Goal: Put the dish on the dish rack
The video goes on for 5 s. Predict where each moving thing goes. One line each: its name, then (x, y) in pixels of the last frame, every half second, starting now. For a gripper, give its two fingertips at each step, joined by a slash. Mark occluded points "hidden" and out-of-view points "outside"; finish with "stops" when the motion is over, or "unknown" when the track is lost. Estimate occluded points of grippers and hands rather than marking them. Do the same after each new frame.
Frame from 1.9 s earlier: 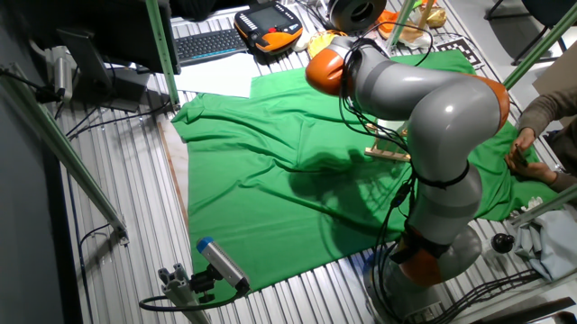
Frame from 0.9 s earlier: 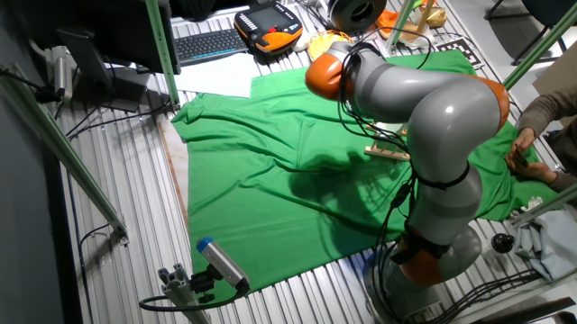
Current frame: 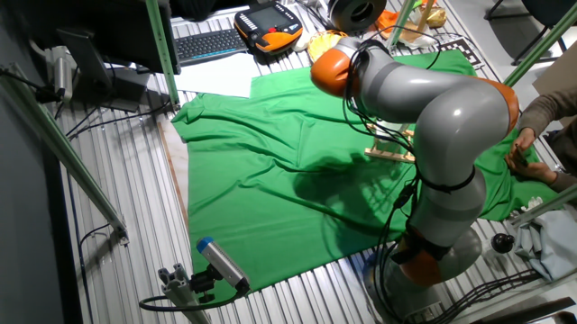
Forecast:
gripper: (405, 116)/(407, 117) (403, 116)/(408, 117) (401, 114)/(409, 116) (401, 113)/(408, 115) (398, 113)/(410, 115) stops

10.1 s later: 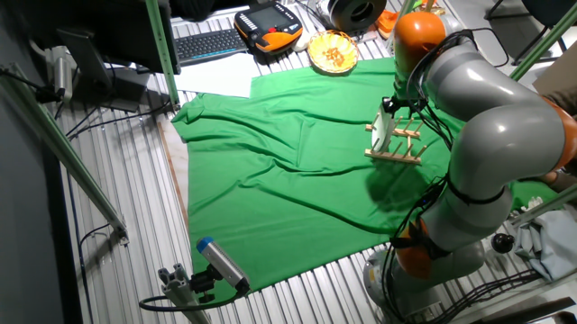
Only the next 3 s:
gripper: (391, 115)/(406, 115) (394, 116)/(403, 115) (387, 114)/(396, 114) (371, 119)/(380, 119) (354, 125)/(363, 125) (348, 126)/(354, 126) (347, 130)/(350, 130)

